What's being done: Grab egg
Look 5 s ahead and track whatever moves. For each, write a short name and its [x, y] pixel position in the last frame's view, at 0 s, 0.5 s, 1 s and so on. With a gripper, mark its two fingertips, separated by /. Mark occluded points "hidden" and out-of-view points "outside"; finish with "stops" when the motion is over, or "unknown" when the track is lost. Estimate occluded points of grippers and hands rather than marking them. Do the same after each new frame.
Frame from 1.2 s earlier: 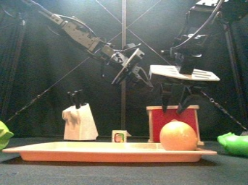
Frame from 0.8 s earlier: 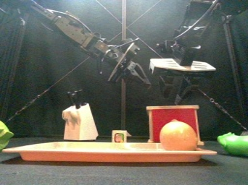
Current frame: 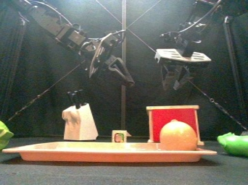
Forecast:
robot's left gripper: [126, 77]/[128, 73] [114, 71]/[119, 60] [109, 58]/[111, 40] [107, 67]/[106, 48] [112, 71]/[111, 52] [110, 75]/[114, 55] [108, 75]/[114, 60] [123, 73]/[132, 60] [127, 98]/[151, 79] [135, 117]/[166, 96] [141, 125]/[173, 102]
robot's right gripper: [163, 83]/[178, 84] [165, 85]/[180, 85] [168, 86]/[183, 86] [168, 85]/[183, 85] [169, 87]/[185, 86] [171, 88]/[186, 87] [175, 90]/[191, 89] [179, 91]/[195, 90] [184, 92]/[200, 91] [189, 93]/[205, 92] [191, 94]/[207, 93]

